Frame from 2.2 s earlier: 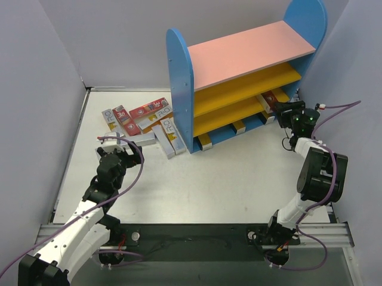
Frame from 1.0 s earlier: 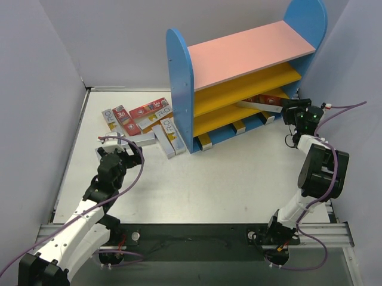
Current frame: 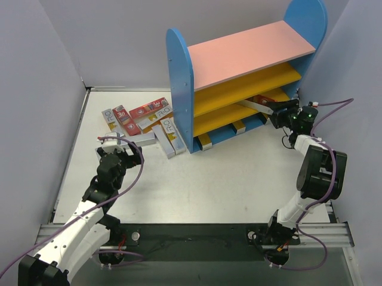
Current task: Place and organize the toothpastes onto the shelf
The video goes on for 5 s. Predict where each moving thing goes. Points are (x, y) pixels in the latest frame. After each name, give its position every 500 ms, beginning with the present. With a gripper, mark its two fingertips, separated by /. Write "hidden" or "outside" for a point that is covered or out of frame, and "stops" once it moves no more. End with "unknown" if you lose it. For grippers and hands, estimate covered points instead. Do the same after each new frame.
red toothpaste box: (255, 102) (256, 102) (256, 102) (256, 102) (261, 104) (270, 99) (271, 95) (268, 92) stops
robot's left gripper: (120, 150)/(140, 147) (121, 151)/(141, 147) (121, 151)/(141, 147) (121, 151)/(141, 147) (121, 151)/(141, 148) (121, 151)/(141, 148) (121, 151)/(141, 148) (121, 151)/(141, 148) (120, 151)/(140, 148) (121, 151)/(141, 148) (119, 134)/(140, 129)
robot's right gripper: (266, 103)/(267, 112) (264, 104)/(265, 116) (273, 100)/(274, 111) (270, 105)/(270, 113) (273, 108)/(273, 113) (282, 103)/(282, 109) (281, 99)/(281, 105) (277, 99)/(278, 106) (276, 98)/(277, 110) (278, 92)/(281, 109) (267, 123)/(278, 138)

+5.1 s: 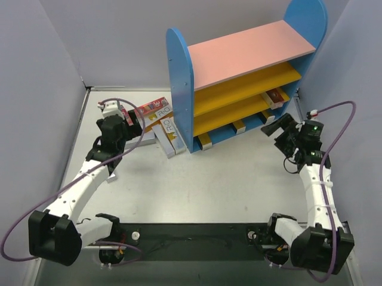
red toothpaste box: (126, 121) (126, 121) (126, 121) (125, 122) (125, 122) (126, 122) (123, 120) (151, 155) (163, 161) (169, 164) (169, 164)
robot's left gripper: (118, 129)/(138, 123) (107, 108)/(125, 98) (115, 111)/(130, 103) (111, 116)/(126, 107) (113, 118)/(126, 111) (115, 119)/(126, 114) (110, 113)/(121, 106) (142, 145)/(153, 137) (157, 152)/(168, 142) stops
robot's right gripper: (262, 129)/(274, 143) (249, 161)/(266, 168) (248, 172)/(266, 178) (248, 174)/(266, 180) (247, 174)/(265, 181) (246, 175)/(264, 181) (241, 173)/(257, 176) (217, 170)/(231, 169) (189, 178)/(202, 172) (179, 178)/(190, 171) (174, 179)/(183, 173)

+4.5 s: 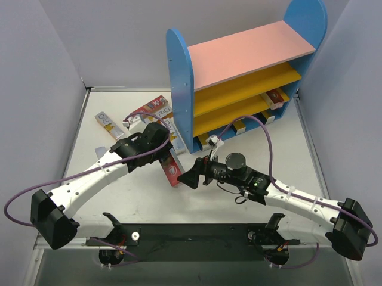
red toothpaste box: (169, 164) (169, 164) (170, 162) (186, 160) (226, 155) (243, 125) (245, 117) (243, 107) (240, 99) (242, 104) (243, 105)
robot's left gripper: (158, 153)/(169, 143) (158, 152)/(169, 142) (155, 148)/(169, 137) (140, 139)/(159, 132) (127, 142)/(149, 141) (128, 149)/(150, 152) (130, 147)/(152, 153) (127, 145)/(149, 149) stops
robot's right gripper: (178, 178)/(189, 171) (173, 179)/(182, 173) (175, 176)/(179, 174) (196, 175)/(200, 173) (231, 167)/(236, 169) (246, 135)/(250, 138) (249, 122)/(251, 127) (245, 112)/(246, 117) (246, 105)/(246, 113) (245, 111)/(249, 126) (249, 113)/(261, 123)

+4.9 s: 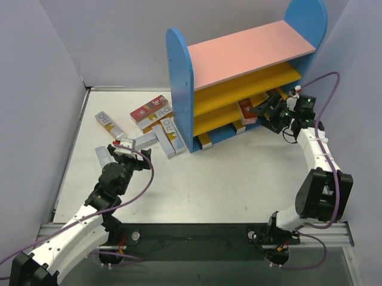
red toothpaste box: (243, 105) (243, 105) (242, 104) (238, 102) (233, 101) stops
red toothpaste box: (149, 108) (149, 108) (149, 108) (149, 108) (149, 108) (149, 108) (149, 108) (149, 108) (149, 109) (147, 111) (139, 114)
robot's left gripper: (129, 145)/(150, 149) (129, 145)/(150, 148) (129, 145)/(150, 148) (129, 146)/(150, 150) (130, 144)/(152, 148) (133, 143)/(153, 147) (130, 116)/(150, 117) (139, 89)/(156, 93) (152, 96)/(165, 101) (150, 101)/(161, 104) (132, 107)/(145, 105)
robot's right gripper: (249, 111)/(260, 123) (242, 122)/(260, 122) (241, 120)/(256, 117) (239, 119)/(249, 116) (235, 118)/(244, 114) (231, 119)/(247, 112) (240, 127)/(260, 125) (238, 158)/(257, 157) (236, 170)/(255, 168) stops

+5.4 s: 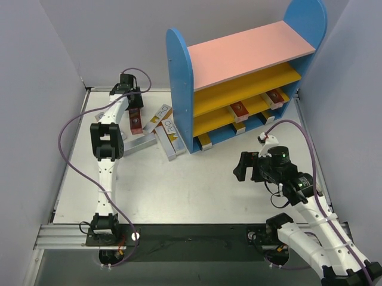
red toothpaste box: (135, 116) (135, 119) (163, 132) (172, 140) (175, 143) (178, 145) (204, 145) (224, 139) (210, 122) (199, 118) (200, 120)
robot's left gripper: (129, 109)/(140, 107) (126, 110)/(137, 105) (151, 121)/(162, 112) (160, 129)/(170, 119) (164, 130)/(174, 120) (162, 130)/(174, 119) (140, 125)/(157, 119) (132, 138)/(153, 140) (133, 150)/(153, 155) stops
robot's right gripper: (234, 171)/(253, 170) (222, 170)/(240, 165) (197, 162)/(213, 156) (184, 156)/(198, 152) (178, 156)/(189, 152) (183, 157)/(188, 155) (214, 167)/(219, 166) (227, 150)/(231, 152) (213, 130)/(215, 134) (200, 122)/(202, 127) (200, 122)/(206, 134)

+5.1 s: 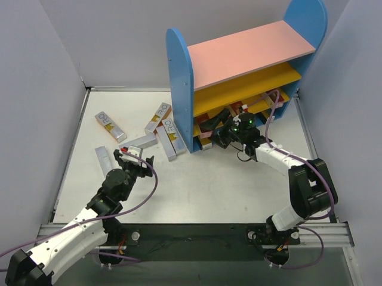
red toothpaste box: (201, 120) (201, 120) (201, 120) (198, 118) (196, 115) stops
robot's left gripper: (133, 150)/(153, 156) (133, 150)/(153, 156) (132, 150)/(153, 155) (132, 150)/(153, 155) (132, 150)/(152, 155) (129, 150)/(150, 153) (111, 137)/(131, 129) (93, 126)/(110, 115) (95, 120)/(109, 110) (98, 125)/(107, 118) (99, 131)/(107, 124)
robot's right gripper: (200, 125)/(208, 137) (201, 135)/(215, 140) (201, 139)/(217, 135) (200, 136)/(210, 132) (195, 133)/(205, 128) (195, 134)/(213, 125) (221, 148)/(241, 143) (230, 163)/(250, 159) (231, 167)/(251, 164) stops

